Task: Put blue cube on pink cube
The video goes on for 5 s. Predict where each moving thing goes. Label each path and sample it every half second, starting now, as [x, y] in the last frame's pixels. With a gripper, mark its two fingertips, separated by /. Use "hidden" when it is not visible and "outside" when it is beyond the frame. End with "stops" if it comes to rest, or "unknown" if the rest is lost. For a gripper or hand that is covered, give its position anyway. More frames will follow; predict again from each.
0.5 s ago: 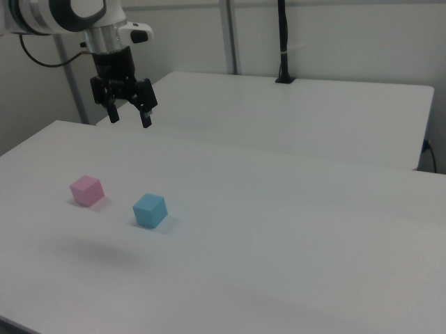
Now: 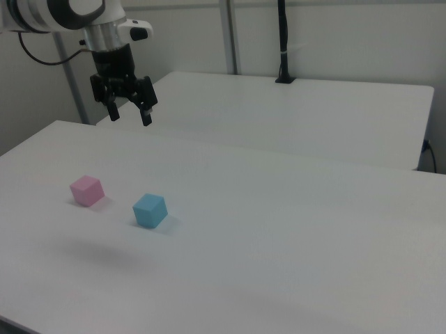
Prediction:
blue cube: [151, 211] [151, 211] [151, 211] [151, 211] [151, 211] [151, 211] [151, 211] [150, 208] [144, 175] [137, 143] [111, 138]
gripper: [149, 126]/[119, 121] [148, 124]/[118, 120] [149, 124]/[119, 119] [150, 135]/[120, 129] [156, 171]/[128, 164] [160, 202]/[133, 195] [162, 212]/[136, 205] [163, 219]/[144, 214] [161, 210]/[145, 207] [150, 152]/[132, 150] [140, 138]/[121, 136]

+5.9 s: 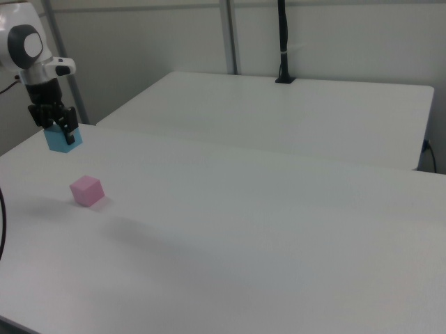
blue cube: [63, 136] [71, 151] [76, 162] [78, 168] [79, 174] stops
gripper: [72, 144]/[56, 141] [78, 155]/[65, 152] [87, 172]/[75, 168] [87, 183]/[75, 179] [92, 177]/[73, 172] [80, 152]/[60, 147] [69, 119]/[45, 116] [120, 113]/[91, 111] [164, 124]/[133, 120] stops

